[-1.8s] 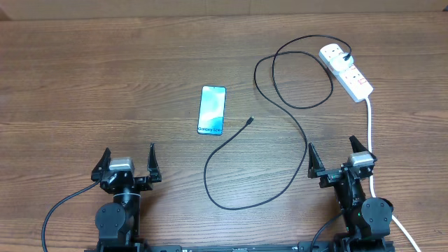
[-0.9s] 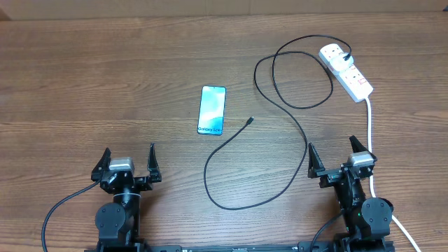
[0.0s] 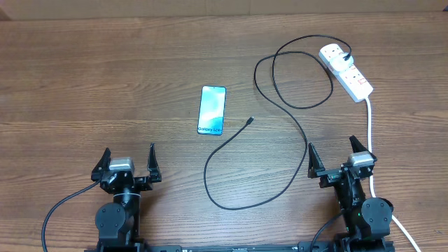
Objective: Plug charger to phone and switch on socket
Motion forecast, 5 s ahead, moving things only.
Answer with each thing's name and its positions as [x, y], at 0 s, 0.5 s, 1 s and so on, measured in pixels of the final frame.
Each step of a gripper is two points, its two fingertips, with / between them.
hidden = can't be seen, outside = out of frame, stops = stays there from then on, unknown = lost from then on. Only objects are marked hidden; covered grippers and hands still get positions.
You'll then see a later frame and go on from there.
robot's left gripper: [111, 150]/[149, 147] [111, 150]/[149, 147] [117, 148]/[155, 148] [156, 141]/[189, 162] [137, 143]/[178, 172] [111, 119]/[157, 133] [152, 79]/[187, 103] [168, 89]/[209, 104] [179, 85]/[220, 99] [193, 94]/[231, 104] [201, 102]/[238, 108]

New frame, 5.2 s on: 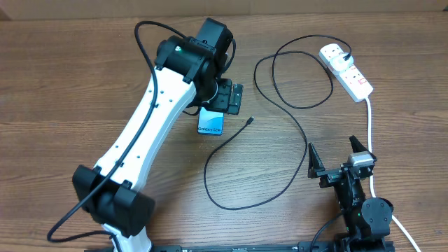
robot's left gripper: [196, 105]/[234, 108] [194, 110]/[230, 111] [198, 98]/[234, 98] [198, 108]/[231, 108] [196, 101]/[228, 99] [199, 98]/[231, 98] [199, 103]/[230, 103] [198, 101]/[228, 102] [199, 98]/[230, 98] stops

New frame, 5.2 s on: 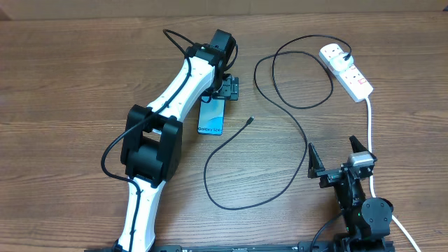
robot's left gripper: [199, 95]/[229, 96] [198, 102]/[228, 103] [198, 102]/[228, 103] [199, 101]/[228, 103] [198, 103]/[228, 104] [199, 102]/[228, 103] [198, 103]/[228, 104] [199, 104]/[229, 105] [199, 104]/[229, 105] [197, 108]/[227, 109] [197, 108]/[227, 110]

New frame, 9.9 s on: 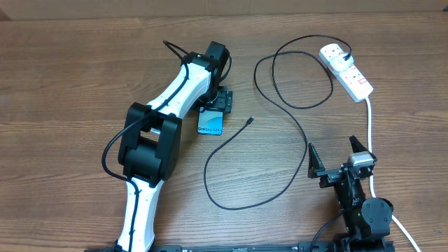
Galaxy smartphone with blue screen: [211, 110] [211, 110] [211, 110] [211, 111] [211, 114] [211, 116] [214, 115] [219, 113] [230, 101] [231, 84] [232, 82]
robot's left gripper: [198, 109]/[224, 111] [198, 110]/[223, 112] [199, 110]/[222, 112] [199, 110]/[222, 112] [199, 111]/[222, 112] [199, 116]/[221, 117] [202, 116]/[224, 117] [210, 118]/[229, 111] [227, 107]/[238, 92] [229, 91]/[232, 70] [230, 90]/[232, 68]

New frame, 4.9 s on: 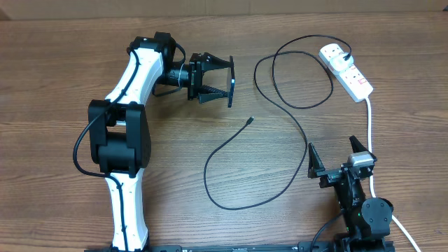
robot's left gripper: [230, 90]/[232, 68] [230, 91]/[232, 68] [230, 91]/[232, 68] [230, 90]/[232, 68] [230, 90]/[232, 68] [238, 95]/[241, 74] [241, 98]/[246, 76] stops
robot's right gripper: [312, 144]/[350, 136] [288, 164]/[313, 142] [304, 208]/[317, 160] [307, 131]/[336, 116] [249, 124]/[275, 120] [230, 102]/[265, 103] [240, 89]/[266, 92] [235, 94]/[258, 96] [240, 91]/[253, 93] stops

